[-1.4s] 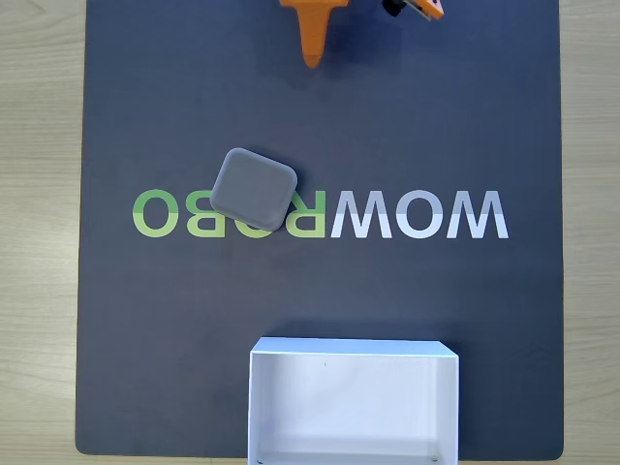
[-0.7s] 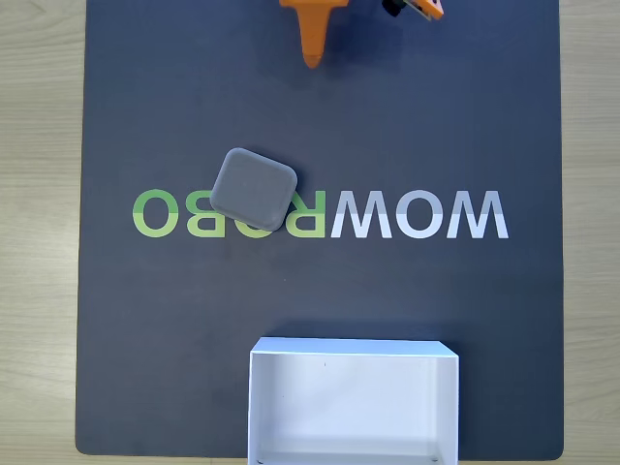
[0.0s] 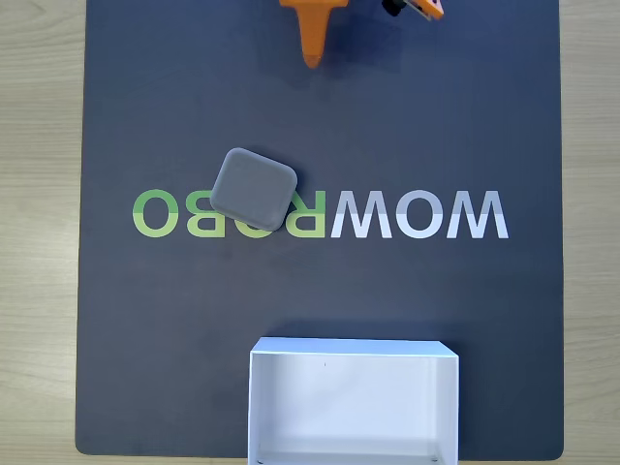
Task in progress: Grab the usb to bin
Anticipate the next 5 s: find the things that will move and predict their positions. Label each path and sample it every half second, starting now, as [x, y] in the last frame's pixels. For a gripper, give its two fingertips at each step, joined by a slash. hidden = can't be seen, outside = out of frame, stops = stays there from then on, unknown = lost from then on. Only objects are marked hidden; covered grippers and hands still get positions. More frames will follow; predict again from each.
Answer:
gripper: [314, 55]/[315, 57] [319, 55]/[320, 57] [319, 55]/[320, 57] [318, 54]/[319, 55] [238, 111]/[238, 114] [227, 144]/[226, 177] [257, 116]/[244, 200] [274, 136]/[266, 216] [289, 132]/[285, 208] [288, 132]/[284, 205] [268, 147]/[262, 193]

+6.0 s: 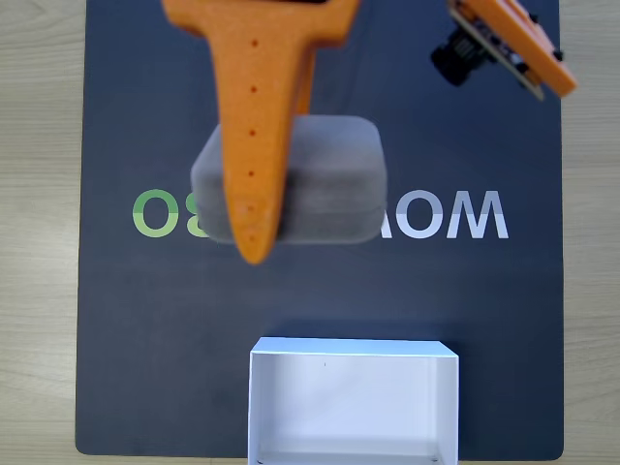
gray rounded square case: [289, 179] [309, 335] [321, 429] [322, 430] [311, 425] [303, 419] stops
gripper: [284, 145]/[299, 203] [312, 326]/[337, 404] [313, 404]/outside [314, 405]/outside [314, 405]/outside [317, 407]/outside [296, 345]/[298, 350] [295, 124]/[296, 129] [306, 57]/[308, 61] stops

